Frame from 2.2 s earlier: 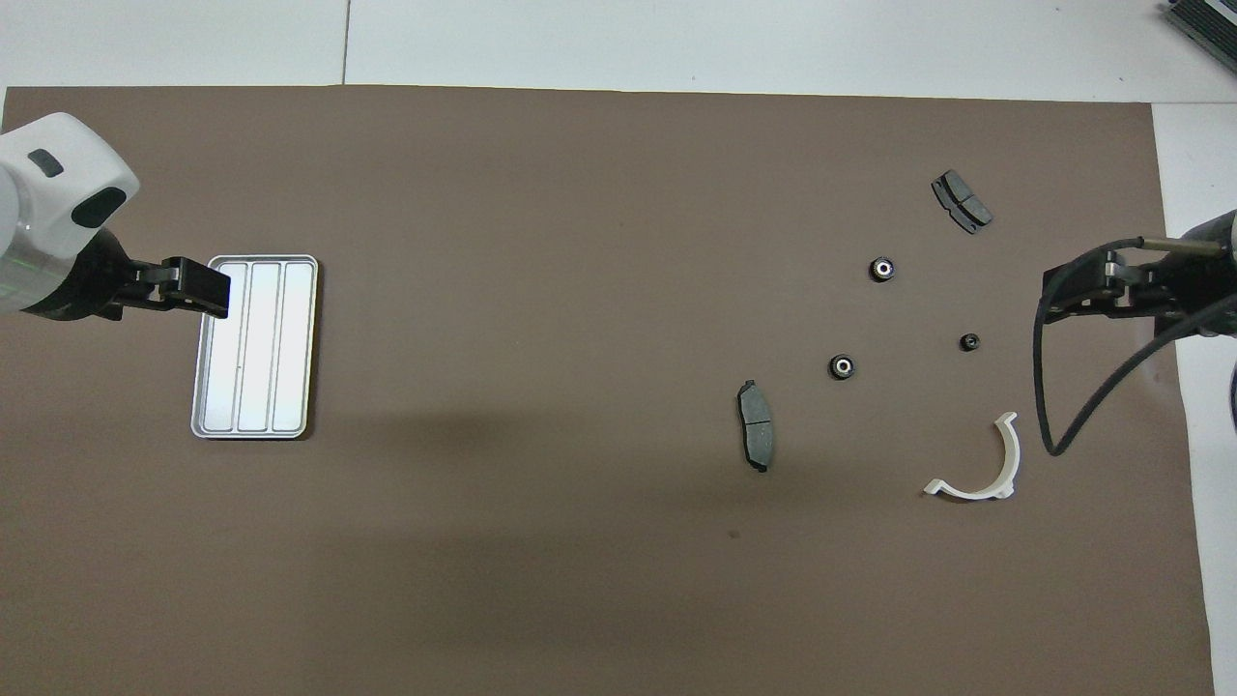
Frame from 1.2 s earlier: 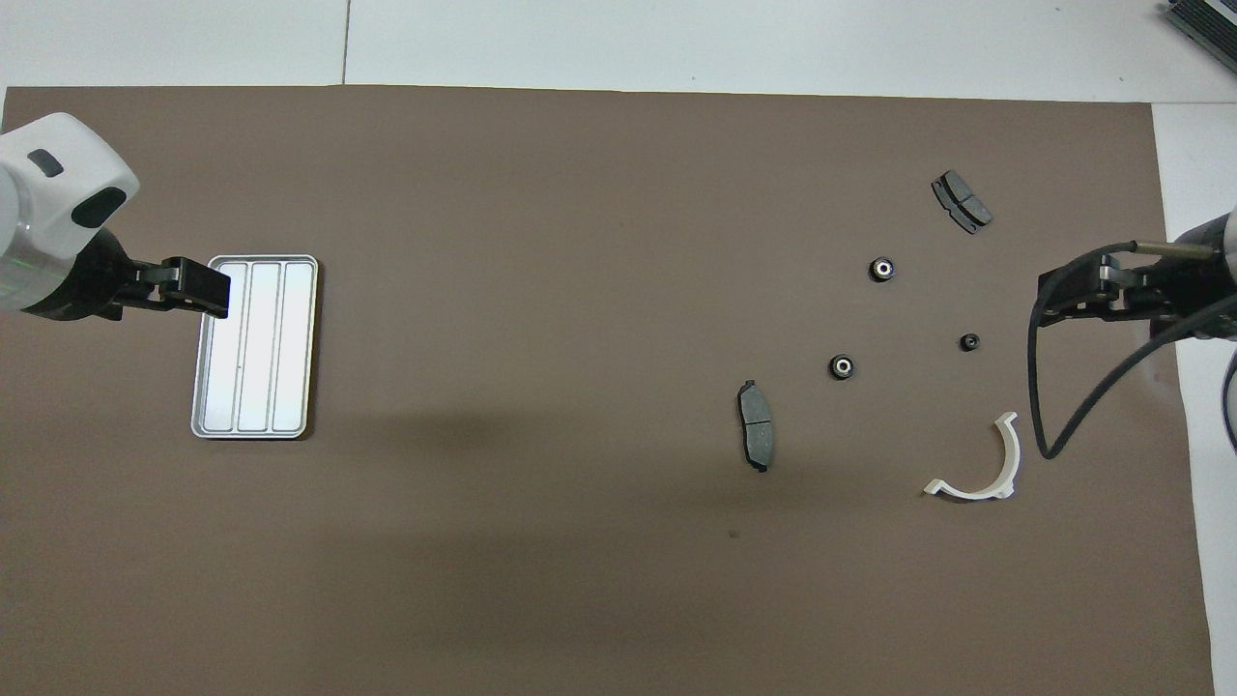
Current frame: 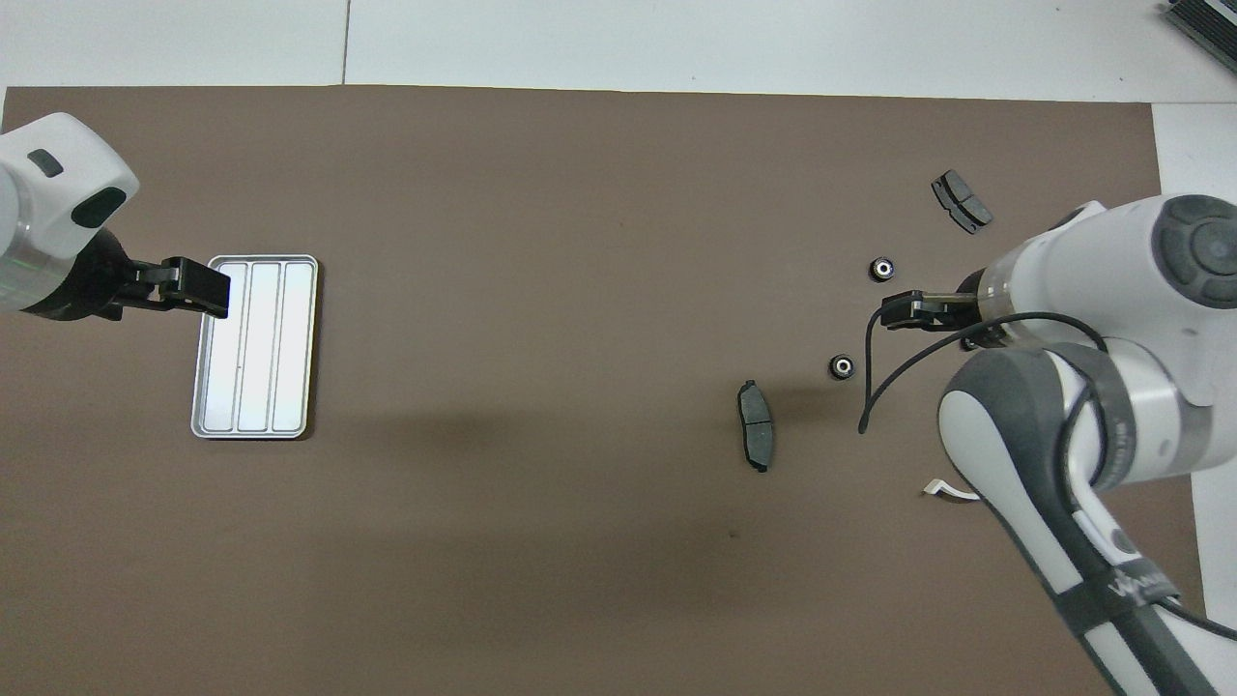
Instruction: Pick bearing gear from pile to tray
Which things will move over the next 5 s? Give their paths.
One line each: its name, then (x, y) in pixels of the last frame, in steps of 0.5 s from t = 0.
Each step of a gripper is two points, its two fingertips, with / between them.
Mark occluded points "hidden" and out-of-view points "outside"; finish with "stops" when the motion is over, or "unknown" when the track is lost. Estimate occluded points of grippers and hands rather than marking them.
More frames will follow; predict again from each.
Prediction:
black bearing gear with silver centre: (841, 367) (841, 367) (841, 367) (841, 367) (841, 367) hidden hidden hidden hidden hidden (547, 410)
robot's left gripper: (215, 304)/(114, 307) (215, 304)/(114, 307) (215, 304)/(114, 307) (215, 304)/(114, 307) (215, 304)/(114, 307) (215, 304)/(114, 307) (215, 304)/(114, 307) (215, 304)/(114, 307) (215, 302)/(114, 304) (295, 299)/(200, 303) (456, 322)/(374, 327)
robot's right gripper: (953, 328)/(876, 323) (892, 343)/(824, 342) (878, 349)/(814, 349) (865, 358)/(814, 358) (856, 366)/(832, 366) (813, 354)/(787, 351) (673, 376)/(647, 369) (574, 390)/(550, 383) (566, 414)/(529, 405) (636, 359)/(570, 339) (784, 273)/(717, 257)

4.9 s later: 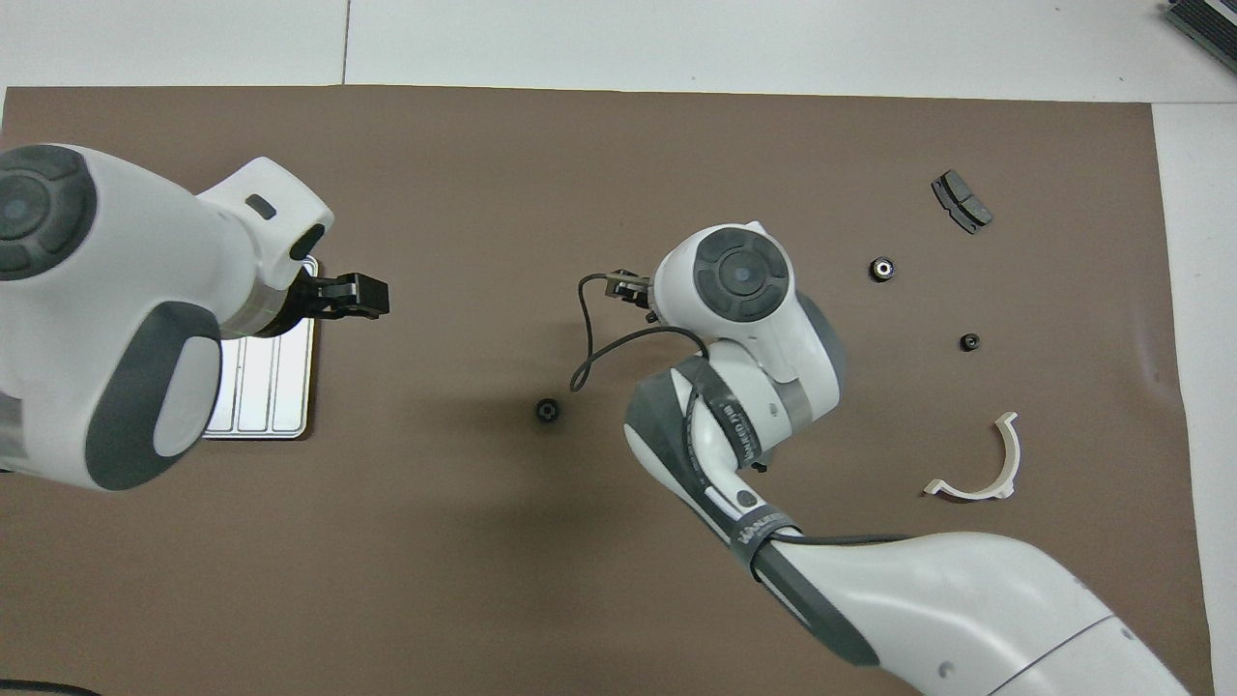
black bearing gear with silver centre: (547, 410) (547, 410) (547, 410) hidden hidden hidden hidden hidden (246, 345) hidden hidden
black bearing gear with silver centre: (881, 269) hidden (881, 269) (881, 269) (881, 269) hidden hidden hidden hidden hidden (551, 398)
robot's left gripper: (434, 316)/(351, 322) (532, 375)/(459, 375) (567, 391)/(500, 391) (575, 398)/(516, 396) (562, 412)/(529, 410) (553, 405)/(528, 404) (371, 287)/(345, 293) (239, 323)/(213, 326) (252, 338)/(206, 343) (303, 307)/(243, 314) (485, 329)/(427, 339)
robot's right gripper: (763, 281)/(696, 264) (886, 281)/(818, 272) (918, 282)/(856, 277) (914, 268)/(865, 264) (903, 265)/(868, 262) (887, 260)/(864, 258) (786, 266)/(761, 261) (609, 351)/(584, 344) (568, 391)/(536, 383) (643, 338)/(577, 316) (809, 297)/(742, 280)

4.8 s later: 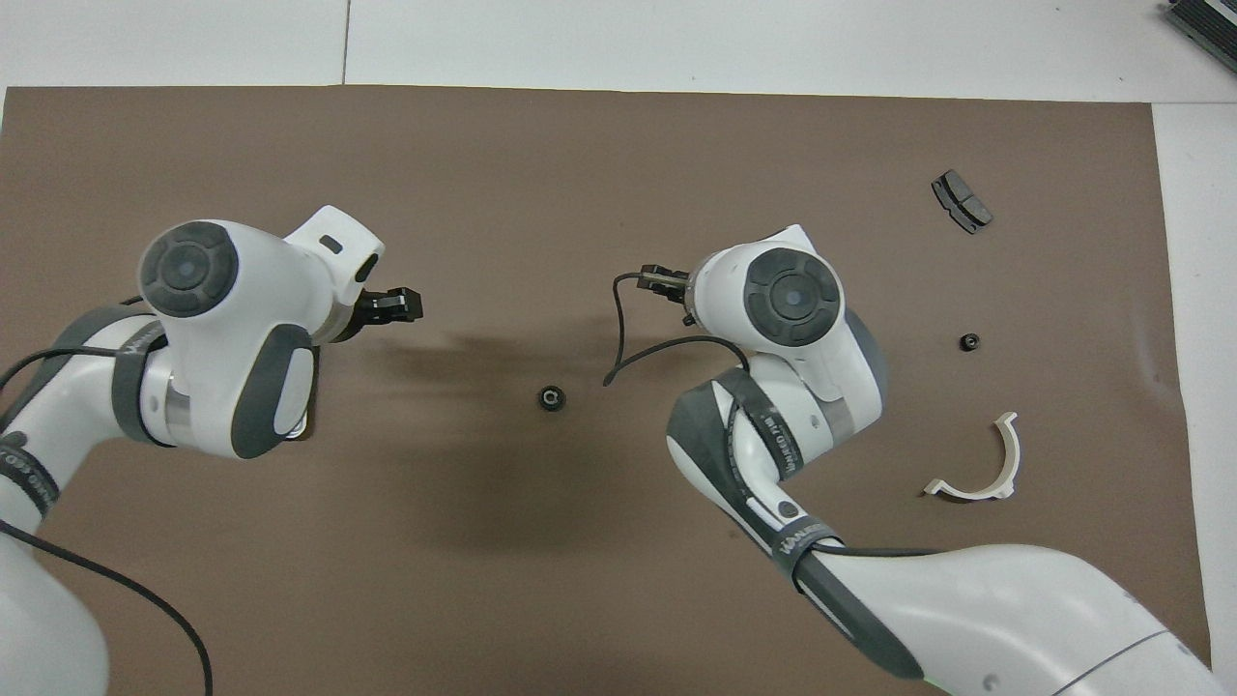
black bearing gear with silver centre: (551, 398) (551, 398) hidden hidden hidden hidden hidden hidden (218, 379) (218, 383) hidden
robot's left gripper: (409, 310)/(350, 319) (554, 361)/(498, 370) (573, 385)/(522, 391) (577, 393)/(530, 398) (576, 395)/(537, 399) (566, 393)/(542, 396) (457, 315)/(432, 321) (261, 327)/(234, 329) (220, 379)/(190, 378) (248, 360)/(185, 356) (395, 318)/(333, 331)
robot's right gripper: (733, 303)/(666, 283) (874, 301)/(806, 288) (978, 300)/(909, 296) (1000, 323)/(948, 322) (972, 330)/(959, 330) (970, 331)/(962, 331) (977, 341)/(949, 340) (966, 345)/(949, 344) (828, 330)/(811, 326) (627, 379)/(610, 373) (585, 381)/(549, 369)

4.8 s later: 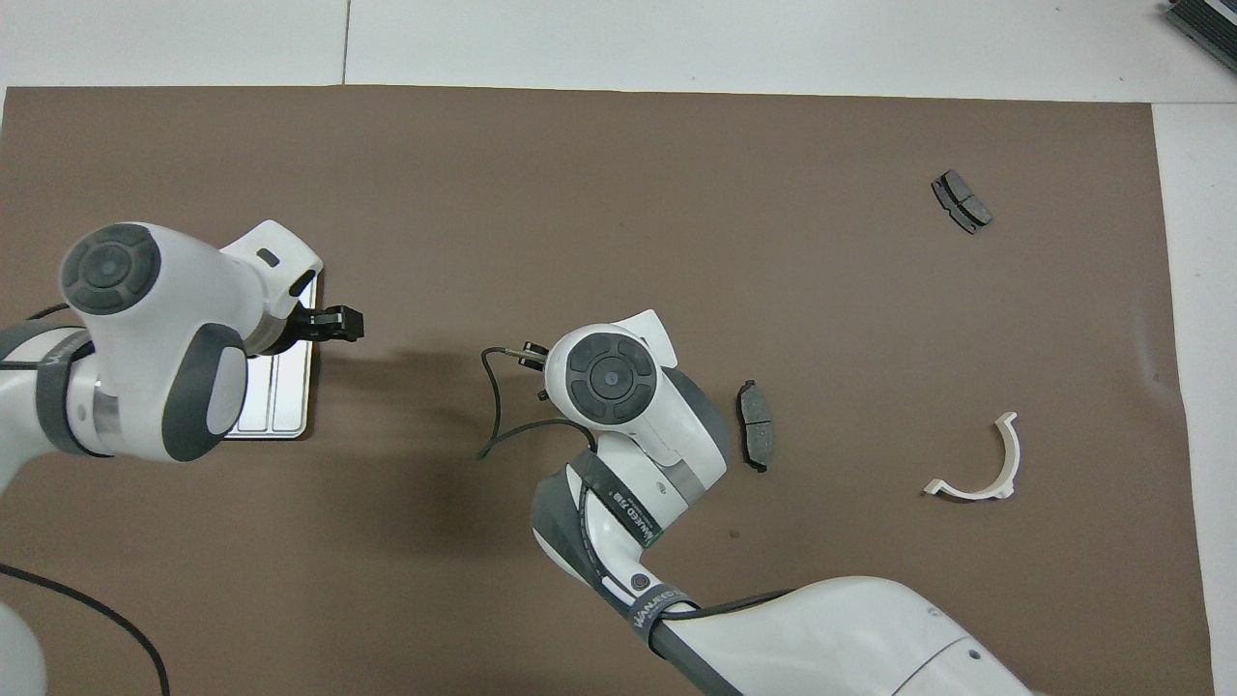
small black bearing gear: hidden (564, 367) hidden hidden hidden hidden hidden hidden (282, 305) stops
robot's left gripper: (348, 329)/(284, 335) (476, 293)/(420, 316) (571, 326)/(523, 338) (578, 341)/(534, 346) (584, 357)/(549, 359) (579, 366)/(553, 366) (572, 367)/(555, 367) (421, 287)/(403, 290) (288, 300)/(270, 303) (286, 287)/(226, 295) (231, 274)/(136, 284)
robot's right gripper: (584, 373)/(562, 366) (650, 342)/(586, 318) (870, 307)/(795, 285) (1085, 300)/(992, 275) (1140, 299)/(1037, 274) (1095, 325)/(991, 311) (1096, 344)/(993, 329) stops

